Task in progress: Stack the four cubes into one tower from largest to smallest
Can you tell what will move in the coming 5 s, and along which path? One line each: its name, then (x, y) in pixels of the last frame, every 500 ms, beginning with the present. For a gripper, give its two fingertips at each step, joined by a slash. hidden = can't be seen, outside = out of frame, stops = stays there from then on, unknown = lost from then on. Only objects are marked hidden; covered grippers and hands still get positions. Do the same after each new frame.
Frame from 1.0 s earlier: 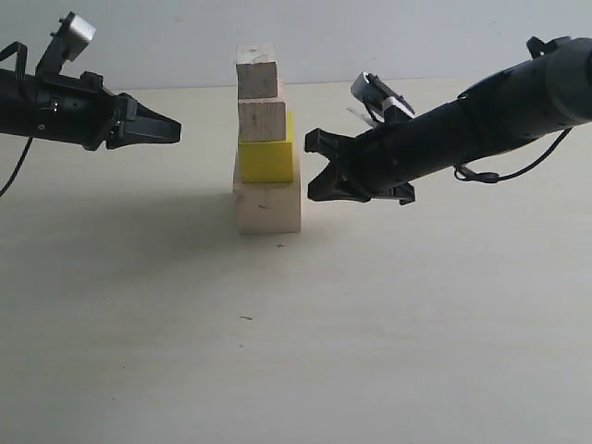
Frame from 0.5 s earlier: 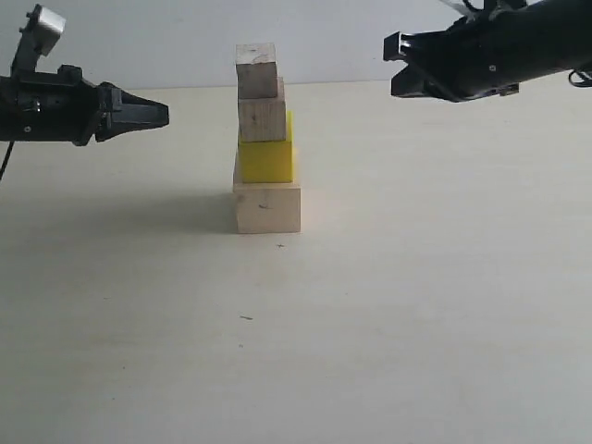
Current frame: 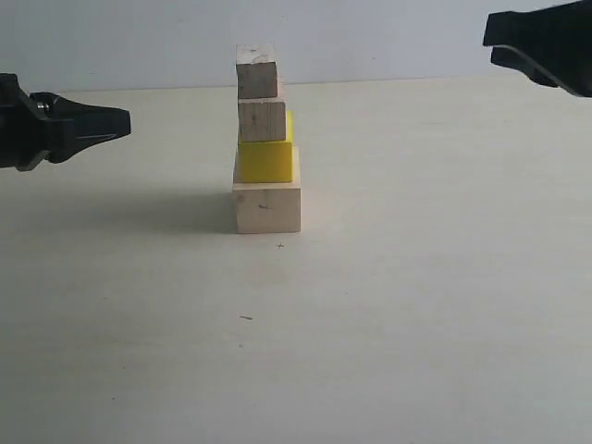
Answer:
robot's left gripper: (134, 125)/(134, 126) (133, 124)/(134, 124) (133, 124)/(133, 124) outside outside outside outside outside stops
robot's right gripper: (488, 52)/(488, 52) (496, 35)/(496, 35) stops

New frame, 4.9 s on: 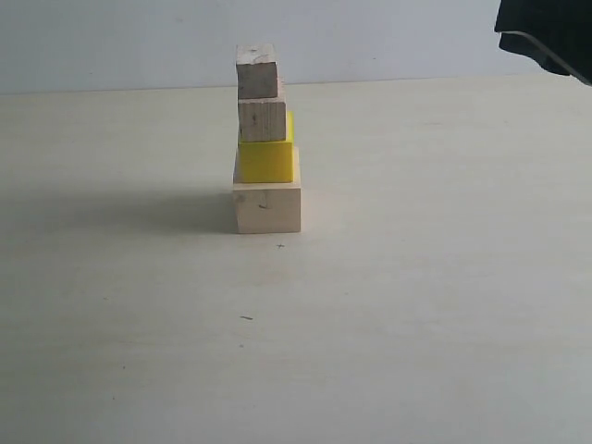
robot's right gripper: (496, 35)/(496, 35) (504, 23)/(504, 23) outside outside outside outside outside stops

